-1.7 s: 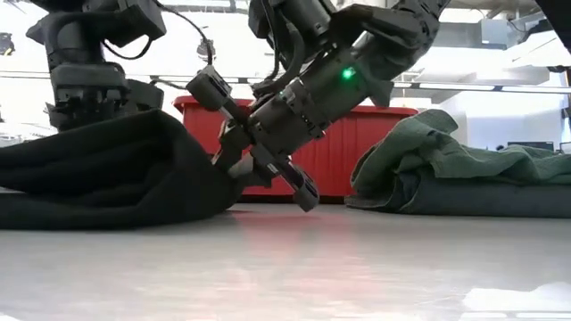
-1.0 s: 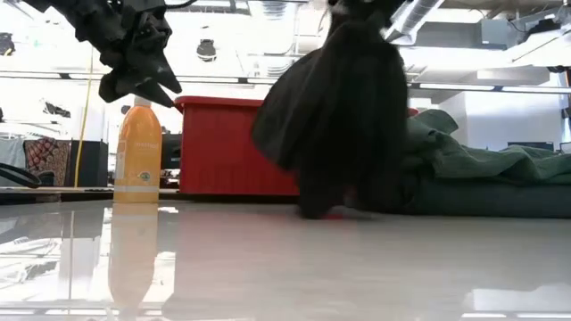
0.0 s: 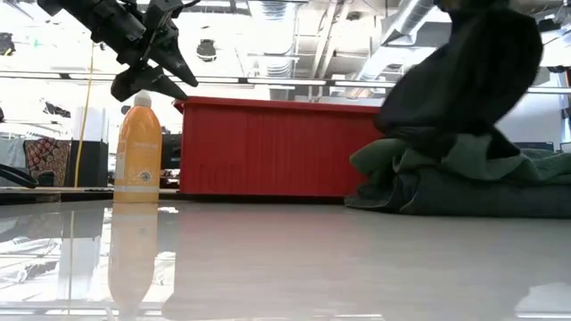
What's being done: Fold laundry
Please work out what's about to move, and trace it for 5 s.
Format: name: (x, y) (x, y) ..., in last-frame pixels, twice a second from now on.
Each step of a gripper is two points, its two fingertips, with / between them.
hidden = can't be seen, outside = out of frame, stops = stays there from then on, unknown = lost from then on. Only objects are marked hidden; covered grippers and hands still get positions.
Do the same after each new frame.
black garment: (464, 87) (481, 110) (497, 133) (504, 143) stops
left gripper: (197, 86)/(188, 100) (197, 85)/(188, 99) (197, 84)/(187, 99) (196, 76)/(187, 93) (207, 43)/(202, 64) (257, 14)/(251, 33) (308, 64)/(297, 71) (284, 130)/(273, 134) (297, 109)/(288, 114) (295, 101)/(287, 109) (302, 42)/(295, 49)
right gripper: (476, 22)/(485, 23) (472, 44)/(484, 47) (467, 66)/(482, 71) (472, 111)/(488, 114) (474, 132)/(484, 132) (444, 74)/(451, 81) (413, 44)/(423, 54) (369, 71)/(384, 81) (344, 141)/(361, 144) (340, 139)/(350, 141) outside

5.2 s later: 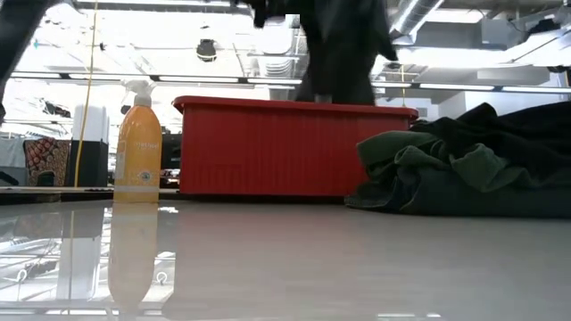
dark gray shorts: (343, 55) (455, 56) (418, 68) (352, 120) (397, 116) (385, 120) (341, 99) (302, 136) (259, 187) (259, 189) (259, 192)
left gripper: (308, 4)/(302, 11) outside outside (236, 19)/(227, 46) (250, 112)/(241, 142) (237, 105)/(234, 112) (206, 17)/(203, 23) (152, 54)/(147, 59) (123, 110)/(117, 113) (119, 113)/(112, 116) (114, 116)/(107, 119)
right gripper: outside outside outside outside outside outside outside outside (412, 89)/(453, 104) (304, 107)/(331, 116) (196, 125)/(209, 128)

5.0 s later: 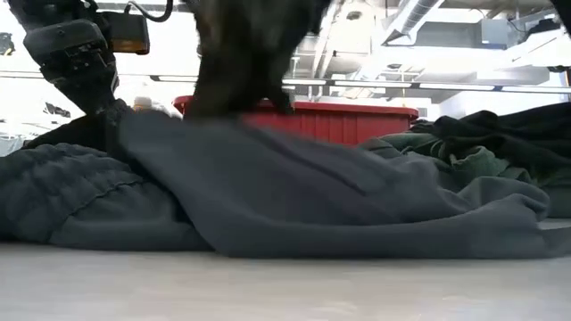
dark gray shorts: (259, 192) (268, 181) (277, 171) (285, 160) (285, 160) (285, 160) (285, 160) (285, 160) (272, 169) (269, 176) (244, 194)
left gripper: (114, 116)/(107, 119) outside outside outside outside outside outside outside outside outside (71, 147)/(62, 150)
right gripper: (196, 125)/(209, 128) outside outside outside outside outside outside outside outside outside (272, 159)/(281, 160)

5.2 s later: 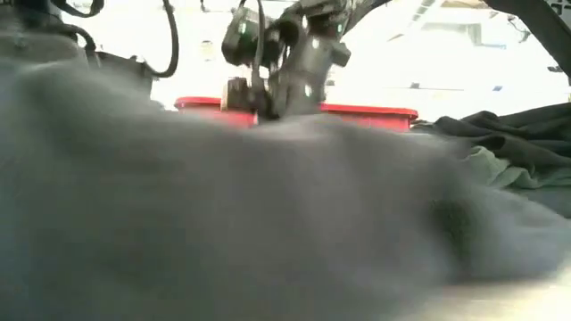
dark gray shorts: (227, 205) (183, 129) (166, 130) (149, 131) (148, 142) (172, 166) (196, 191) (196, 191) (192, 189) (207, 173) (217, 162)
left gripper: (71, 147)/(62, 150) (76, 20)/(67, 22) (68, 22)/(59, 25) (60, 25)/(51, 27) (55, 27)/(46, 29) outside outside (4, 147)/(0, 156) (37, 151)/(27, 161) (185, 150)/(164, 162) (263, 91)/(257, 114)
right gripper: (272, 159)/(281, 160) (252, 15)/(259, 21) (247, 48)/(255, 52) (243, 80)/(251, 84) (260, 106)/(272, 113) (308, 121)/(330, 136) (355, 136)/(389, 159) (379, 165)/(418, 202) (353, 158)/(363, 167) (341, 77)/(351, 81) (338, 28)/(345, 32)

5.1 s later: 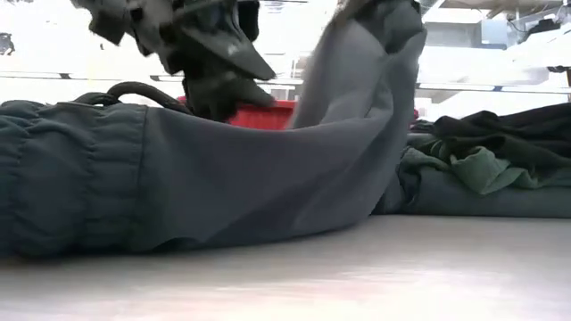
dark gray shorts: (219, 160) (227, 152) (227, 152) (227, 152) (227, 152) (227, 152) (220, 152) (182, 153) (169, 155) stops
left gripper: (275, 76)/(274, 103) (241, 11)/(236, 20) (205, 44)/(198, 50) (169, 77)/(161, 81) (141, 99)/(132, 103) (126, 101)/(118, 105) (96, 94)/(89, 100) outside (98, 27)/(91, 43) (140, 11)/(127, 20) (123, 35)/(106, 47)
right gripper: (337, 20)/(344, 24) (186, 11)/(198, 15) (273, 53)/(285, 57) (360, 95)/(371, 99) (404, 125)/(418, 130) (363, 132)/(379, 141) (284, 82)/(293, 89) (212, 45)/(220, 50) (140, 33)/(149, 44) (122, 40)/(131, 54) (167, 19)/(161, 32)

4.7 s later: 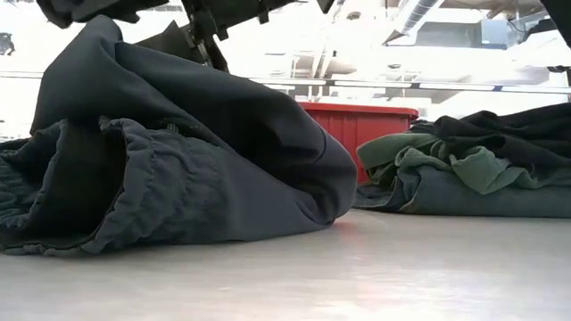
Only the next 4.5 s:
dark gray shorts: (165, 155) (165, 155) (164, 157) (162, 159) (161, 160) (153, 160) (145, 160) (145, 156) (176, 136) (208, 116)
left gripper: (168, 0)/(152, 4) (94, 58)/(76, 76) (80, 86)/(61, 103) (67, 114)/(46, 129) (54, 143)/(31, 156) (52, 146)/(34, 156) (50, 149)/(38, 156) (49, 152)/(40, 156) outside outside
right gripper: (129, 46)/(138, 61) (192, 0)/(177, 13) (192, 25)/(190, 41) (192, 50)/(203, 69) (193, 75)/(216, 96) (180, 99)/(204, 132) (167, 123)/(192, 168) (169, 132)/(195, 182) (234, 78)/(256, 109) (299, 24)/(318, 37)

